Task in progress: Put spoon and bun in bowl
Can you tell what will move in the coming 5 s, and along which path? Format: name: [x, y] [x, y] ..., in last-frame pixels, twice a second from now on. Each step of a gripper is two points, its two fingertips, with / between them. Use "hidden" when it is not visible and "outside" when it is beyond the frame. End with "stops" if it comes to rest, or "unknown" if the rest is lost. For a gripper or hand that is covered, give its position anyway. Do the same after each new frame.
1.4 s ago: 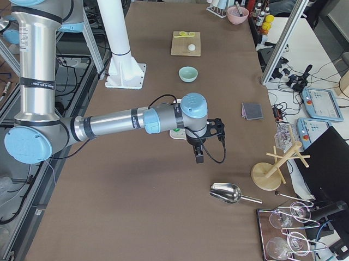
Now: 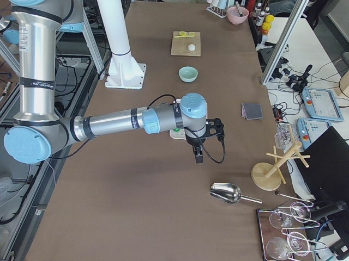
white spoon: hidden hidden hidden hidden hidden [185, 113] [185, 113] [185, 112] [186, 106] [188, 101] [189, 97]
robot's left gripper: outside outside outside outside outside outside outside outside outside outside/[197, 2] [197, 18]/[199, 21]
robot's right gripper: [195, 142]/[199, 160] [197, 142]/[201, 160] [197, 140]/[201, 157] [198, 125]/[200, 141] [195, 109]/[196, 122] [190, 103]/[191, 114] [190, 106]/[191, 115] [191, 107]/[192, 114] [191, 111]/[191, 111] [193, 103]/[193, 104] [195, 96]/[195, 97]

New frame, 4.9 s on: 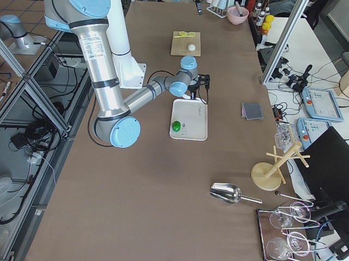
white spoon: [189, 97] [189, 97] [189, 96] [190, 95] [190, 86] [189, 76] hidden hidden hidden [190, 78] [190, 78]
white round bun: [191, 47] [191, 47] [191, 47] [191, 48] hidden hidden hidden hidden hidden [185, 72] [185, 72]
robot's left gripper: [198, 12]/[199, 15] [196, 29]/[198, 33] [192, 40]/[192, 45] [190, 45]/[190, 48] [193, 50]/[193, 51] [190, 59]/[190, 59] [186, 64]/[186, 66] [185, 61]/[185, 65] [186, 52]/[186, 56] [198, 33]/[197, 36] [204, 12]/[202, 16]
robot's right gripper: [194, 98]/[194, 98] [195, 96]/[195, 97] [195, 96]/[195, 97] [196, 96]/[196, 96] [196, 85]/[196, 86] [193, 72]/[193, 73] [193, 70]/[192, 75] [196, 66]/[194, 77] [202, 69]/[199, 81] [207, 86]/[205, 98] [208, 110]/[208, 124]

